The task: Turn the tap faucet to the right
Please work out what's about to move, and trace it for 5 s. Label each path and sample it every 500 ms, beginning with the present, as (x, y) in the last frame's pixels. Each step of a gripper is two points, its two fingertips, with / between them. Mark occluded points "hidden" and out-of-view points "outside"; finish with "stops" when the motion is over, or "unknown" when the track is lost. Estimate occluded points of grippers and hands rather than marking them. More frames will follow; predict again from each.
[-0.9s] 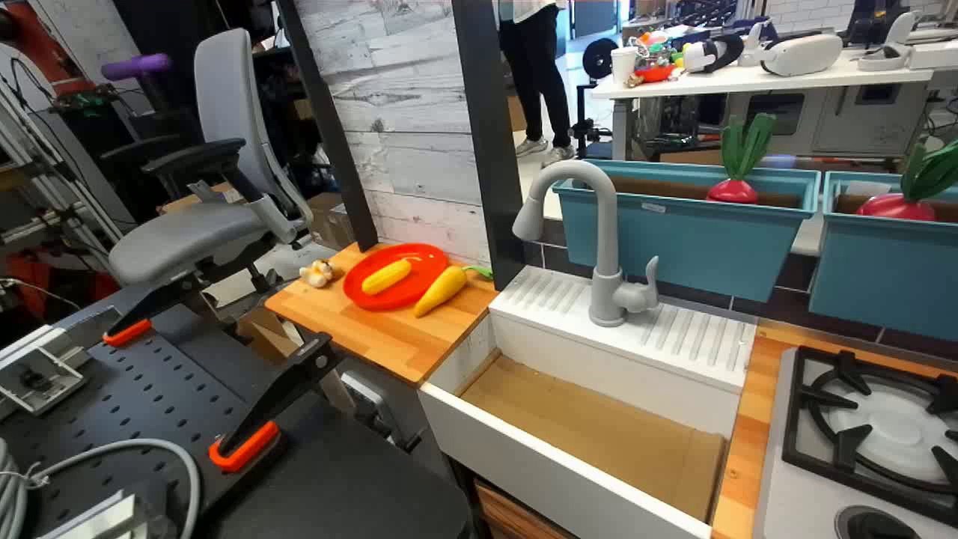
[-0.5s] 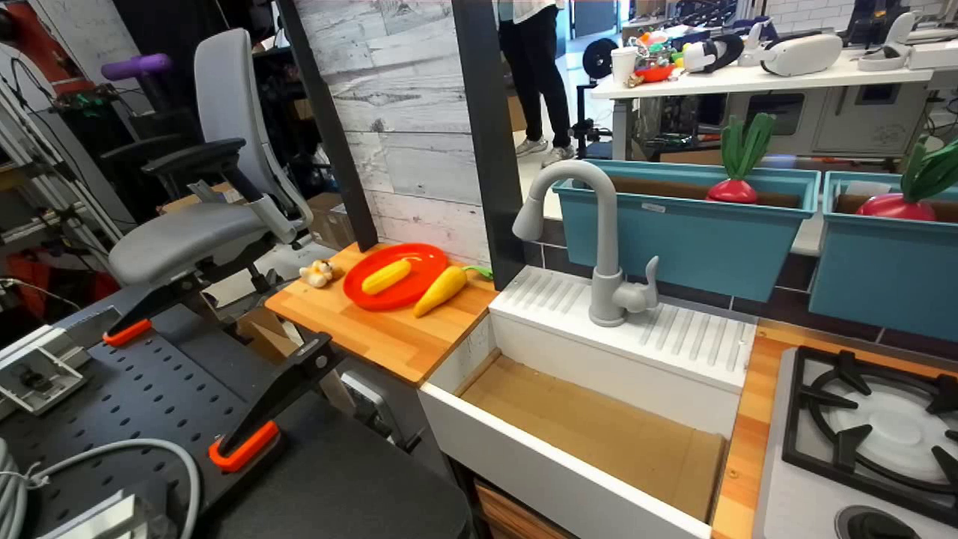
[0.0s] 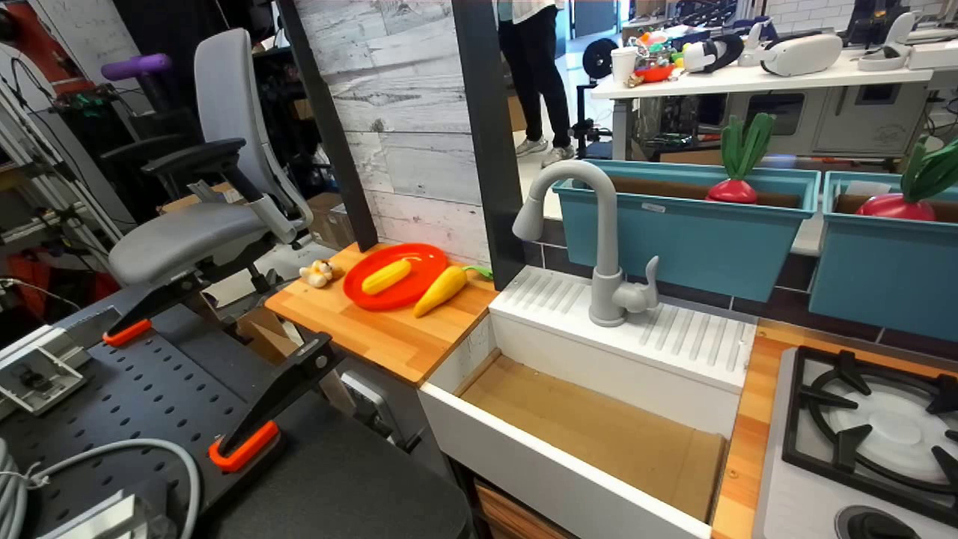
gripper: outside outside outside outside outside (353, 6)/outside (466, 80)/(444, 53) (533, 133)/(511, 99) (537, 178)/(522, 137) (534, 208)/(523, 164) (549, 222)/(539, 184)

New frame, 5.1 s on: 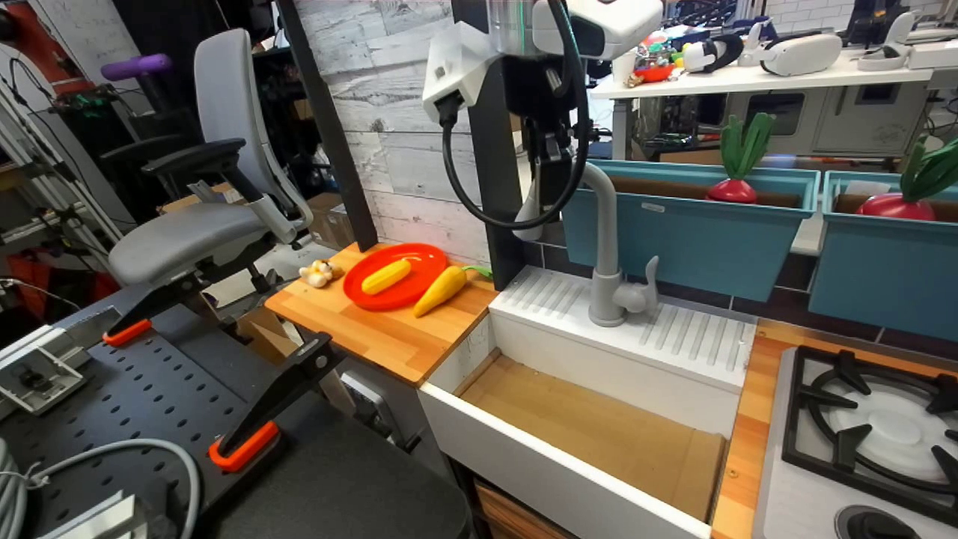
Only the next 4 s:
gripper: (549, 223)/(541, 191) (545, 214)/(542, 202) (546, 219)/(540, 207) (554, 227)/(543, 216) (561, 231)/(547, 220) (574, 241)/(551, 227) (614, 256)/(550, 224) (623, 256)/(549, 225) (618, 245)/(537, 220)

